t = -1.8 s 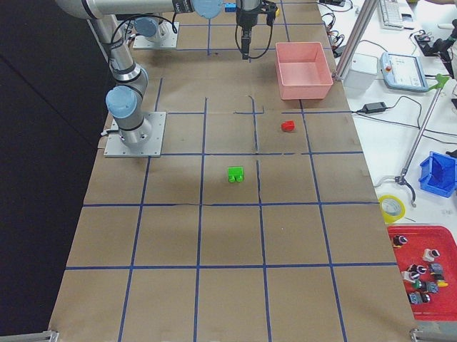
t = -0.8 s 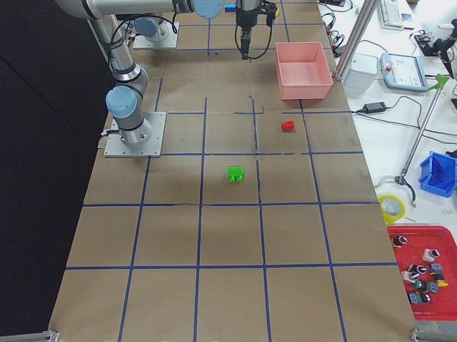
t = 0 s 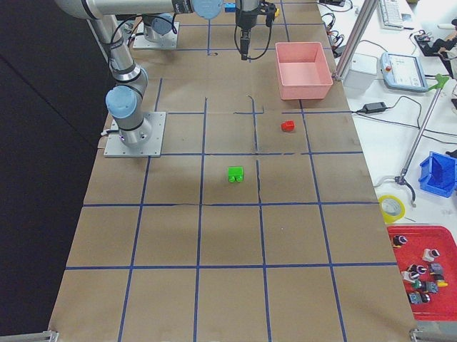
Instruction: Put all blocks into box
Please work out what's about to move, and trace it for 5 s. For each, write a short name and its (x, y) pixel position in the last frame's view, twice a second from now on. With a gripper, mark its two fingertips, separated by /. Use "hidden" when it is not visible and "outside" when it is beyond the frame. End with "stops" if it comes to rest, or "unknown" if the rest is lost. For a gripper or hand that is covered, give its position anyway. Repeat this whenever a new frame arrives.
robot's left gripper: outside outside outside outside outside/(236, 2) (234, 3)/(236, 9) (234, 7)/(235, 12) (234, 8)/(236, 13) (235, 9)/(237, 13) (237, 6)/(238, 9) outside
robot's right gripper: (247, 45)/(244, 60) (246, 45)/(244, 60) (246, 46)/(244, 61) (246, 46)/(244, 61) (245, 46)/(243, 61) (245, 48)/(243, 62) (246, 60)/(245, 75) (247, 91)/(246, 108) (244, 128)/(243, 146) (242, 144)/(238, 163) (244, 157)/(240, 175)

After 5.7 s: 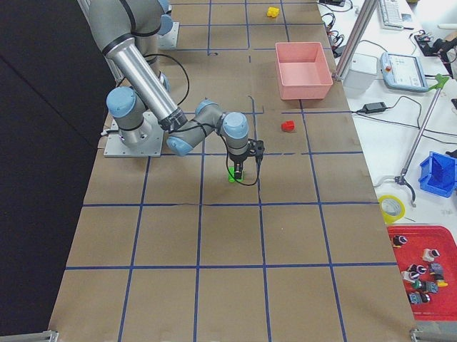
green block: (236, 174) (236, 174) (236, 174) (236, 174) (236, 174) (237, 171) (244, 152) (255, 126) (264, 83) (286, 65) (302, 57)
blue block: hidden hidden hidden (295, 44) (298, 47) (299, 61) (299, 66) stops
robot's left gripper: outside outside (300, 20)/(302, 26) (299, 43)/(300, 49) (302, 46)/(304, 53) (306, 33)/(309, 43) (302, 2)/(305, 11) outside outside outside outside/(276, 1)
robot's right gripper: (240, 161)/(239, 178) (242, 164)/(242, 180) (239, 164)/(239, 182) (236, 167)/(236, 184) (235, 168)/(235, 185) (234, 169)/(235, 180) (240, 155)/(241, 167) (256, 118)/(259, 131) (264, 79)/(266, 91) (284, 57)/(286, 68) (304, 50)/(306, 60)

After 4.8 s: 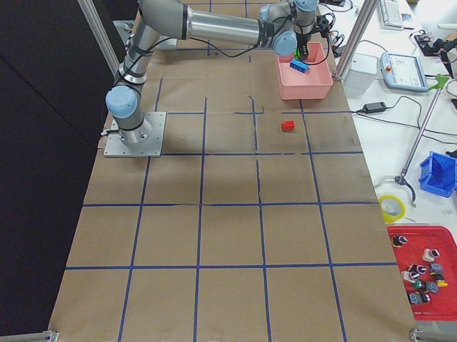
green block: (301, 53) (304, 64) (308, 74) stops
red block: (288, 126) (288, 126) (288, 126) (288, 126) (288, 126) (288, 126) (288, 126) (288, 126) (288, 118) (289, 107) (290, 95)
yellow block: hidden hidden (273, 12) hidden hidden (273, 12) hidden hidden hidden hidden (299, 29)
robot's left gripper: outside (278, 3)/(273, 10) (276, 8)/(270, 15) (274, 11)/(269, 18) (273, 13)/(269, 19) (274, 13)/(270, 18) (275, 12)/(272, 16) outside outside (296, 6)/(299, 10) (297, 31)/(301, 35)
robot's right gripper: (299, 50)/(302, 61) (309, 48)/(312, 58) (310, 42)/(314, 58) (308, 50)/(313, 65) (294, 84)/(296, 98) (288, 110)/(288, 125) (288, 120)/(289, 134) (288, 121)/(289, 134) (286, 125)/(287, 130) (291, 114)/(293, 119) (289, 96)/(292, 101)

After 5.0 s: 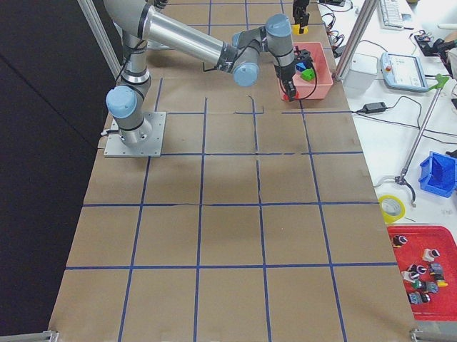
red block: (290, 95) (296, 78) (298, 70) (297, 67) hidden hidden hidden hidden hidden hidden hidden
yellow block: (299, 29) hidden hidden (290, 75) stops
robot's left gripper: (297, 31)/(301, 35) (296, 49)/(300, 54) (297, 34)/(303, 43) (291, 3)/(295, 11) outside outside stops
robot's right gripper: (289, 96)/(292, 101) (293, 71)/(296, 77) (298, 65)/(301, 71) (297, 52)/(303, 64) (296, 47)/(304, 64) (287, 50)/(293, 68) (260, 41)/(263, 59) (233, 41)/(232, 57) (223, 41)/(221, 54) (222, 41)/(220, 54) (228, 43)/(226, 57)

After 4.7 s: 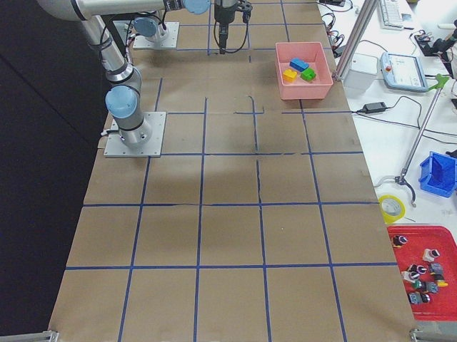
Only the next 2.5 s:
robot's right gripper: (224, 41)/(222, 54) (230, 45)/(227, 58) (232, 46)/(229, 60) (233, 47)/(230, 61) (233, 46)/(231, 59) (238, 48)/(235, 61)

